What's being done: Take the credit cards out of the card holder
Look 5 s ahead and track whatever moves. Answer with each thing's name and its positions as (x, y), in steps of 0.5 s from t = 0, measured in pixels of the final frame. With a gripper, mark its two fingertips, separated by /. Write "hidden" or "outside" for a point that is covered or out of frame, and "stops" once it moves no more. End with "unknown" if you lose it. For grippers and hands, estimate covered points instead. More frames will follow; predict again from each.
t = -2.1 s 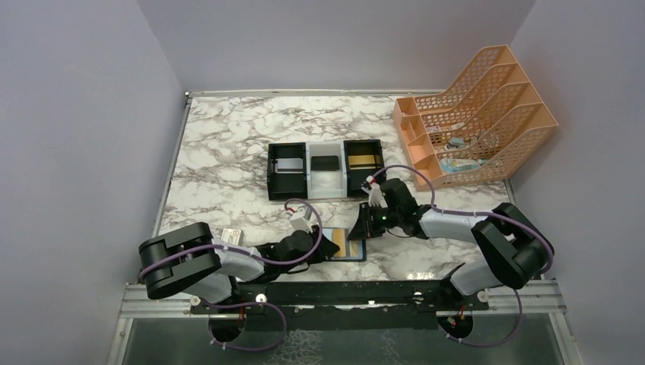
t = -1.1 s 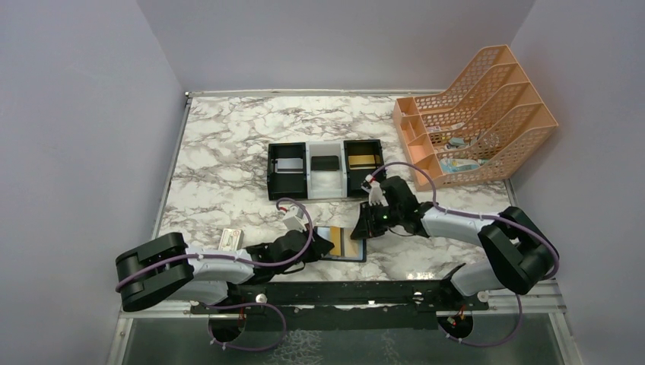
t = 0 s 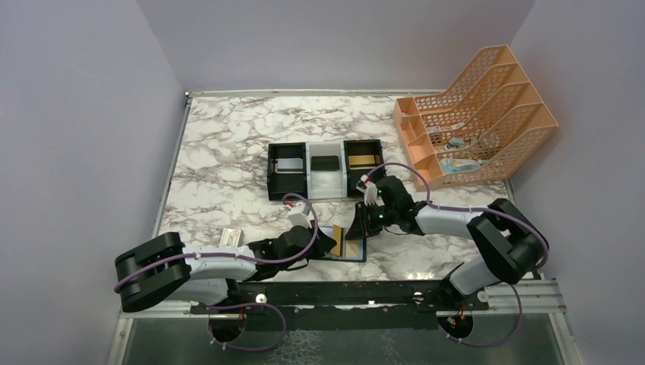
gold card with black stripe: (338, 241) (330, 236) (320, 227) (323, 213) (329, 203) (327, 200) (326, 200) (326, 197) stops
robot's left gripper: (336, 242)/(336, 242) (326, 237)/(326, 237) (319, 228)/(319, 228) (319, 214)/(319, 214) (326, 202)/(326, 202) (322, 199)/(322, 199) (322, 202)/(322, 202) (322, 199)/(322, 199) stops
robot's right gripper: (347, 236)/(349, 236) (345, 218)/(357, 214) (355, 214)/(366, 208) (360, 203)/(375, 194) (357, 196)/(369, 188) (349, 201)/(355, 195) (342, 198)/(346, 194) (340, 198)/(342, 197) stops

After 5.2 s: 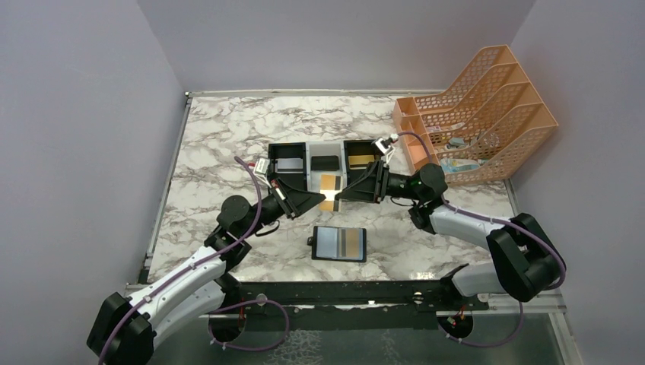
gold card with black stripe: (331, 194) (332, 195) (334, 195) (338, 193) (347, 178) (357, 163) (361, 157) (359, 159) (357, 160) hidden hidden
robot's left gripper: (325, 196)/(325, 196) (327, 196)/(327, 196) (329, 197)/(329, 197) (329, 198)/(329, 198) (327, 201)/(329, 200) (314, 204)/(327, 201) (305, 208)/(324, 206) (301, 210)/(321, 209) stops
robot's right gripper: (340, 194)/(338, 194) (341, 198)/(340, 198) (341, 197)/(341, 197) (340, 198)/(340, 198) (340, 194)/(340, 194) (360, 167)/(360, 167) (365, 160)/(365, 160) (369, 154)/(369, 154) (363, 153)/(363, 153) stops

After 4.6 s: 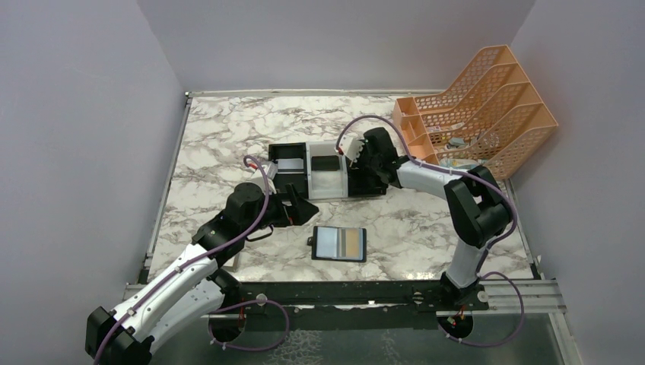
robot's left gripper: (297, 210)/(318, 208) (297, 208)/(318, 207) (297, 208)/(318, 207) (297, 208)/(318, 207) (298, 207)/(319, 206) (299, 207)/(319, 205) (293, 203)/(314, 200) (304, 206)/(322, 204) (331, 231)/(345, 235) (327, 235)/(338, 238) (321, 239)/(332, 241)
robot's right gripper: (366, 158)/(366, 158) (363, 158)/(363, 158) (362, 162)/(363, 159) (362, 164)/(363, 161) (360, 158)/(364, 153) (355, 164)/(377, 154) (355, 194)/(374, 189) (361, 207)/(375, 205) (361, 229)/(367, 230) (357, 235)/(361, 236) (355, 239)/(359, 240)

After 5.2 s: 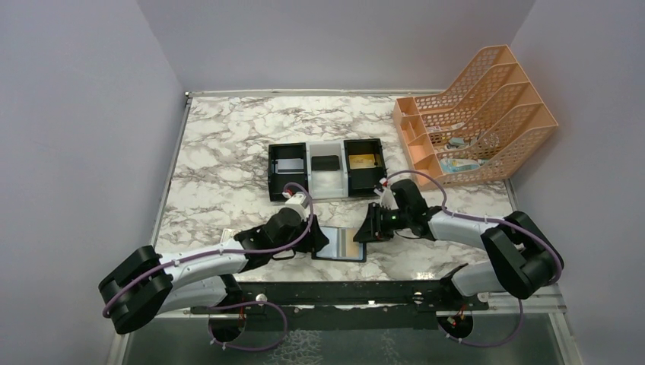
robot's right gripper: (354, 239)/(358, 240) (353, 240)/(357, 241) (352, 239)/(356, 240) (350, 237)/(354, 238) (349, 235)/(353, 236) (351, 235)/(356, 236) (349, 236)/(353, 237) (348, 236)/(351, 237) (343, 232)/(346, 233) (328, 234)/(331, 234) (334, 230)/(338, 231)

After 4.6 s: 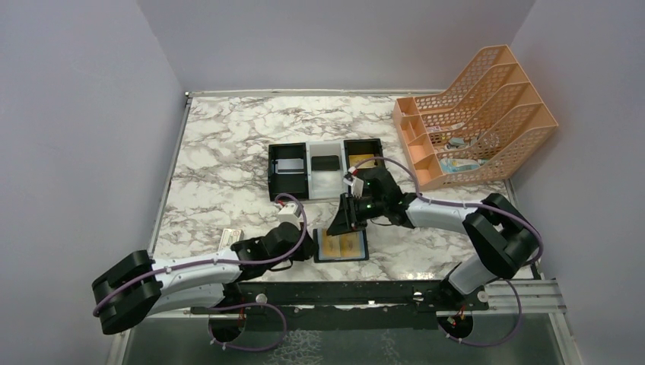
robot's right gripper: (328, 232)/(331, 233) (336, 235)/(341, 236) (337, 239)/(341, 240) (336, 240)/(340, 240) (337, 240)/(340, 240) (337, 240)/(338, 241) (339, 240)/(339, 240) (339, 242)/(341, 243) (338, 243)/(338, 243) (342, 242)/(342, 242) (347, 238)/(347, 238)

